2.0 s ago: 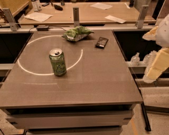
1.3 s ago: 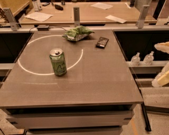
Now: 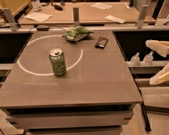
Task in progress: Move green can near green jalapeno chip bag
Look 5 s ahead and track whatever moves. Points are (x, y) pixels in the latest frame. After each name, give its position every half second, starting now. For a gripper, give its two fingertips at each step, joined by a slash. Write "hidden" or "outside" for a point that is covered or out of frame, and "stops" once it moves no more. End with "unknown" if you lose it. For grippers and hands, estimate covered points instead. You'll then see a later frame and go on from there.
robot gripper: (151, 82)/(147, 43) (134, 81)/(138, 44) (117, 80)/(129, 45) (100, 80)/(118, 45) (88, 81)/(104, 46) (80, 82)/(96, 46) (74, 81)/(93, 48) (66, 80)/(90, 50) (61, 79)/(86, 52) (58, 79)/(83, 54) (56, 77)/(79, 52)

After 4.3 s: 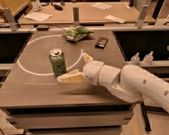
green soda can: (58, 62) (58, 62) (58, 62) (58, 62) (57, 62) (62, 58) (66, 53) (66, 53) (65, 53) (76, 45) (79, 42)
robot gripper: (59, 79)/(84, 55) (57, 78)/(80, 53) (54, 75)/(76, 51) (50, 72)/(68, 51) (47, 67)/(57, 54) (52, 61)/(61, 50) (57, 56)/(65, 46) (57, 56)/(66, 46) (56, 55)/(65, 46) (67, 47)/(77, 39) (71, 44)/(81, 36)

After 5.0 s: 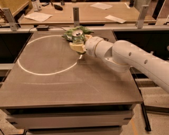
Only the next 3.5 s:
green soda can: (79, 42) (81, 40) (83, 37) (83, 37) (84, 38) (86, 38) stops
robot gripper: (71, 44)/(81, 36) (72, 42)/(83, 34) (75, 39)/(85, 31) (75, 38)/(86, 32) (76, 38)/(87, 33) (77, 38)/(89, 33) (79, 38)/(91, 33) (72, 42)/(91, 33)

